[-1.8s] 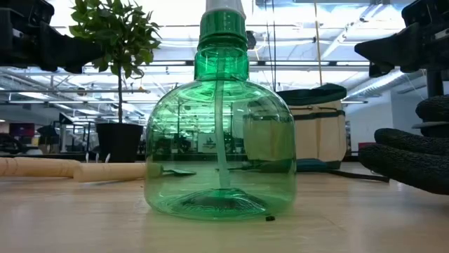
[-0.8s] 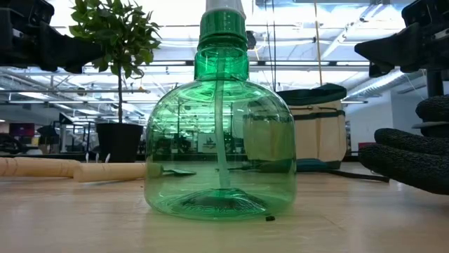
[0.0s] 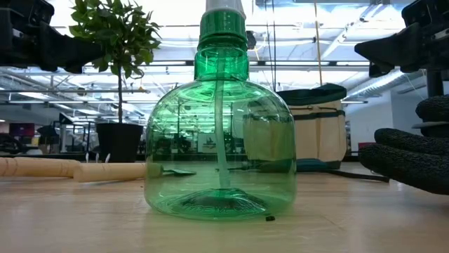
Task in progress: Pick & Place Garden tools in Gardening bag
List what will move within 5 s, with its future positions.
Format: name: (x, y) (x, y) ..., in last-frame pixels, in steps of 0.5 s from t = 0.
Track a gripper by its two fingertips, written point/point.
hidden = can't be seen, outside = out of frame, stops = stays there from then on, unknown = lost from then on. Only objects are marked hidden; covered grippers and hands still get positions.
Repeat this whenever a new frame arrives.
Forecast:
robot's left gripper: (106, 50)/(101, 48) (106, 50)/(101, 48) (106, 50)/(101, 48) (106, 50)/(101, 48) (106, 50)/(101, 48) (106, 50)/(101, 48) (106, 50)/(101, 48) (106, 49)/(101, 46) (106, 51)/(101, 45) (102, 14)/(93, 3) outside
robot's right gripper: (359, 55)/(359, 55) (359, 55)/(359, 55) (359, 55)/(359, 55) (359, 55)/(359, 55) (359, 55)/(359, 55) (359, 55)/(359, 55) (359, 55)/(359, 55) (359, 49)/(359, 49) (360, 10)/(360, 10) outside outside

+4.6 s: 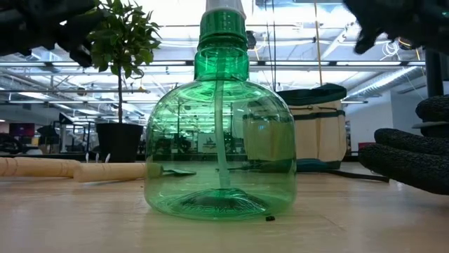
green spray bottle: (220, 119) (220, 119) (220, 119) (220, 119) (220, 119) (215, 118) (207, 116) (232, 70) (271, 44) (294, 76) (304, 107)
robot's left gripper: (103, 13)/(94, 2) outside outside outside outside outside outside outside outside outside outside
robot's right gripper: outside outside outside outside/(221, 17) (251, 31)/(220, 54) (245, 25)/(221, 42) (232, 35)/(226, 39) outside outside (295, 35)/(296, 36) (307, 66)/(308, 66)

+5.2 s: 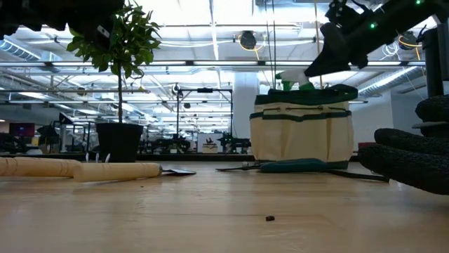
green spray bottle: (307, 114) (304, 124) (307, 122) (310, 121) (302, 121) hidden hidden hidden hidden hidden hidden
beige and green gardening bag: (302, 128) (318, 128) (318, 128) (317, 128) (306, 127) (298, 127) (296, 127) (295, 127) (295, 127) (295, 126) (296, 122)
robot's left gripper: (123, 0)/outside (135, 19)/(128, 8) (190, 22)/(188, 15) (254, 53)/(258, 56) (258, 60)/(262, 64) (255, 64)/(264, 62) (253, 66)/(260, 66) (253, 61)/(257, 61) (257, 45)/(259, 43) (275, 65)/(274, 66) (277, 68)/(275, 69)
robot's right gripper: (308, 70)/(310, 70) (318, 87)/(320, 87) (314, 91)/(316, 92) (310, 82)/(312, 83) (293, 83)/(296, 84) (287, 94)/(289, 95) (278, 93)/(282, 95) (279, 70)/(284, 76) (303, 78)/(303, 81) (312, 94)/(309, 92) (322, 94)/(321, 94)

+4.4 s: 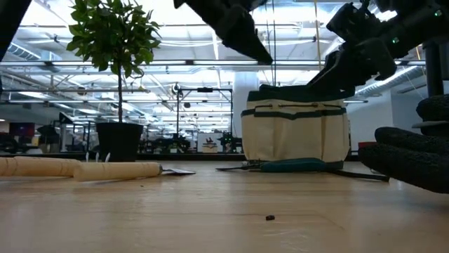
beige and green gardening bag: (295, 127) (296, 123) (296, 119) (295, 115) (296, 116) (296, 116) (296, 116) (295, 119) stops
robot's left gripper: (272, 62)/(271, 62) (277, 68)/(275, 69) (278, 65)/(270, 63) (273, 70)/(264, 68) (274, 57)/(265, 54) outside (156, 48)/(149, 39) (149, 93)/(144, 85) (167, 82)/(160, 70) (166, 79)/(159, 66) (166, 79)/(159, 66)
robot's right gripper: (310, 90)/(307, 88) (317, 95)/(316, 95) (324, 82)/(323, 82) (327, 73)/(327, 73) (331, 73)/(323, 74) (325, 26)/(313, 31) (347, 30)/(333, 43) (376, 47)/(360, 62) (373, 23)/(355, 40) (424, 19)/(398, 50) outside

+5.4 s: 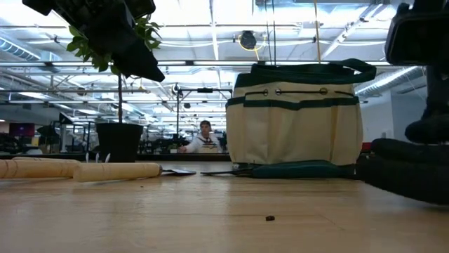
red and black glove: (414, 167) (415, 165) (415, 162) (404, 116) (382, 54) (345, 44) (308, 33) (304, 55) (307, 72) (307, 72) (294, 80)
robot's left gripper: (166, 79)/(158, 66) (166, 79)/(158, 67) (166, 79)/(158, 67) (166, 79)/(158, 67) (166, 80)/(157, 67) (166, 79)/(158, 67) (166, 79)/(159, 66) (166, 79)/(158, 66) (167, 79)/(159, 66) (199, 26)/(196, 10) (223, 7)/outside
robot's right gripper: outside outside outside/(446, 138) (426, 115)/(416, 133) outside outside outside (309, 29)/(309, 29) (321, 57)/(321, 57) (327, 53)/(320, 58) (326, 72)/(320, 77)

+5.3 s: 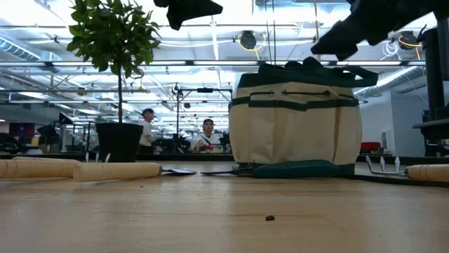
red and black glove: (297, 80) (297, 87) (297, 89) stops
wooden-handled trowel: (133, 171) (133, 171) (133, 171) (133, 171) (133, 171) (133, 171) (133, 171) (133, 171) (133, 171) (146, 141) (188, 32)
robot's left gripper: (223, 9)/outside (248, 39)/(247, 31) (247, 52)/(246, 45) (245, 55)/(244, 48) (214, 58)/(211, 46) (194, 72)/(191, 64) (187, 83)/(187, 73) (165, 138)/(169, 130) (140, 179)/(147, 177) (157, 152)/(159, 151) (200, 16)/(199, 11)
robot's right gripper: (321, 43)/(314, 50) (322, 93)/(318, 95) (326, 109)/(325, 109) (316, 104)/(312, 104) (321, 52)/(315, 56) (380, 71)/(369, 87) (424, 119)/(414, 135) (406, 115)/(396, 130) (406, 115)/(394, 130) (404, 112)/(392, 127) (372, 33)/(354, 56)

